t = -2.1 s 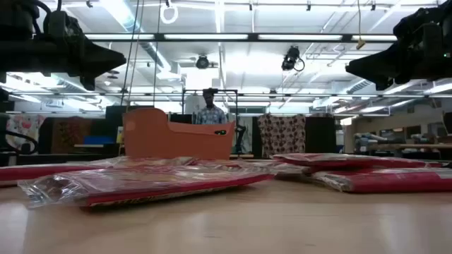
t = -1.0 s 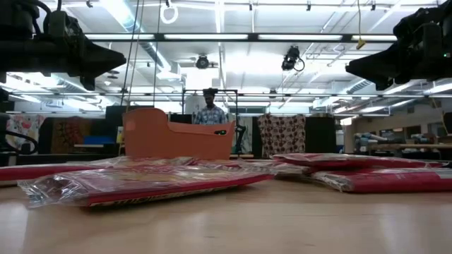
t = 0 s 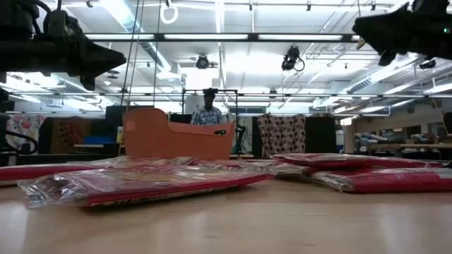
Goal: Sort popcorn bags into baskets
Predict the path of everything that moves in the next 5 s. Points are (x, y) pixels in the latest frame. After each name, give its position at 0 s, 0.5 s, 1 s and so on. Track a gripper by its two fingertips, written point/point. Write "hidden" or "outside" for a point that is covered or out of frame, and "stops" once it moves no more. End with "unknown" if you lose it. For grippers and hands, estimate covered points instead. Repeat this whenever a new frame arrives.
red popcorn bag: (395, 166) (395, 166) (395, 166) (395, 166) (394, 165) (393, 164) (374, 154) (325, 135) (251, 110) (191, 97) (189, 127)
left gripper: (126, 59)/(126, 61) (120, 38)/(123, 43) (117, 28)/(121, 33) (119, 31)/(122, 36) stops
right gripper: (356, 20)/(352, 29) (343, 37)/(338, 47) (326, 103)/(326, 103) (359, 125)/(355, 123) (375, 141)/(369, 140) (388, 157)/(380, 155) (375, 151)/(370, 150) (329, 130)/(327, 129) (257, 105)/(255, 106) (196, 93)/(197, 94) (191, 116)/(194, 115)

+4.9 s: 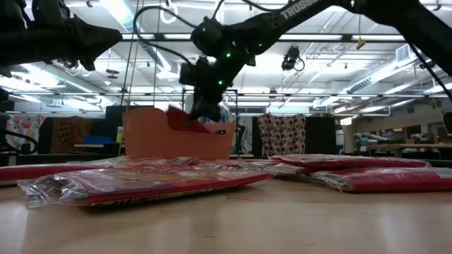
red popcorn bag: (249, 164) (249, 164) (249, 164) (249, 164) (249, 163) (249, 162) (249, 162) (229, 116) (192, 99) hidden hidden
left gripper: (120, 33)/(122, 37) (120, 33)/(122, 37) (121, 39)/(124, 43) (123, 45)/(125, 49) (124, 49)/(126, 53) (124, 49)/(126, 53) (124, 49)/(126, 53) (124, 49)/(126, 53) (123, 46)/(125, 51) stops
right gripper: (188, 121)/(191, 121) (205, 92)/(207, 93) (229, 118)/(226, 118) (253, 144)/(245, 144) (267, 159)/(258, 159) (267, 159)/(262, 159) (268, 159)/(266, 159) (248, 113)/(247, 112) (211, 98)/(211, 97) (197, 123)/(195, 121) (203, 121)/(198, 117)

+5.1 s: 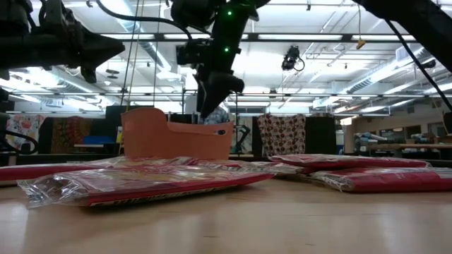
red popcorn bag: (210, 167) (210, 167) (210, 167) (213, 150) (215, 129) (217, 116) hidden hidden hidden hidden hidden
left gripper: (122, 44)/(125, 49) (121, 40)/(124, 45) (119, 37)/(123, 42) (119, 36)/(123, 42) (119, 36)/(123, 42) (119, 36)/(123, 42) (119, 36)/(123, 42) (119, 36)/(123, 42) (115, 25)/(120, 31) (109, 9)/(113, 15) (102, 0)/(107, 4)
right gripper: (203, 119)/(198, 114) (215, 157)/(207, 147) (227, 167)/(216, 157) (228, 147)/(221, 140) (227, 119)/(224, 116) (224, 104)/(223, 101) (220, 105)/(217, 101) (216, 107)/(211, 101) (264, 104)/(257, 99) (339, 118)/(325, 109) (389, 153)/(363, 136)

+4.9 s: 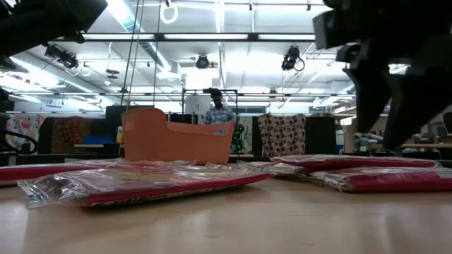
red popcorn bag: (354, 162) (354, 162) (345, 162) (331, 131) (275, 117) (220, 104) (196, 116) hidden hidden hidden hidden
red popcorn bag: (390, 181) (390, 181) (381, 176) stops
left gripper: (102, 0)/(107, 4) (101, 0)/(107, 4) (101, 0)/(107, 4) (101, 0)/(107, 4) (104, 3)/(109, 8) (107, 5)/(112, 11) (109, 8)/(114, 15) stops
right gripper: (390, 150)/(362, 133) (387, 167)/(365, 147) (362, 168)/(355, 162) (339, 126)/(337, 121) (283, 115)/(281, 112) (227, 104)/(225, 102) (197, 119)/(195, 116) (197, 114)/(194, 110) (180, 108)/(179, 106) (179, 128)/(185, 126) (185, 157)/(198, 158)

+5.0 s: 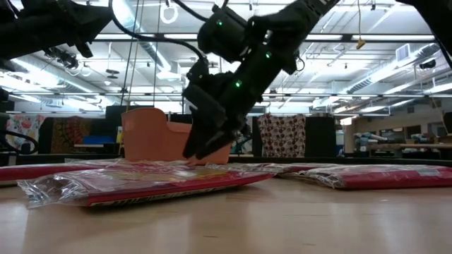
red popcorn bag: (137, 168) (136, 168) (132, 166) (153, 150) (185, 113) (188, 84) (188, 85) hidden hidden hidden hidden
right gripper: (185, 157)/(198, 158) (171, 165)/(193, 166) (171, 168)/(185, 168) (192, 138)/(196, 138) (213, 90)/(215, 91) (211, 65)/(214, 66) (206, 73)/(209, 74) (197, 86)/(201, 86) (188, 99)/(193, 98) (170, 112)/(176, 110) (116, 122)/(125, 119)

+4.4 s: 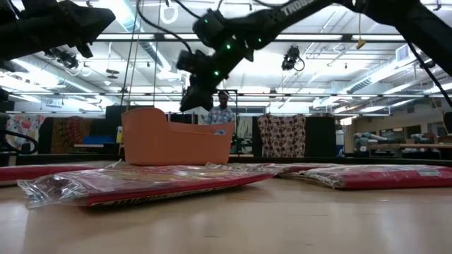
red popcorn bag: (44, 174) (44, 174) (44, 174) (44, 174) (44, 174) (44, 174) (43, 173) (40, 169) (93, 138) (154, 94) (176, 85)
left gripper: (111, 11)/(116, 18) (111, 11)/(116, 18) (111, 11)/(116, 18) (109, 10)/(114, 17) (106, 9)/(113, 17) (105, 8)/(111, 17) (104, 8)/(111, 17) (103, 8)/(111, 17) stops
right gripper: (181, 110)/(186, 108) (127, 120)/(135, 117) (73, 130)/(84, 127) (28, 116)/(48, 119) (15, 103)/(39, 110) (19, 121)/(38, 126) (43, 157)/(52, 158) (68, 166)/(74, 165) (130, 126)/(135, 125) (184, 76)/(187, 75) (198, 70)/(201, 69)

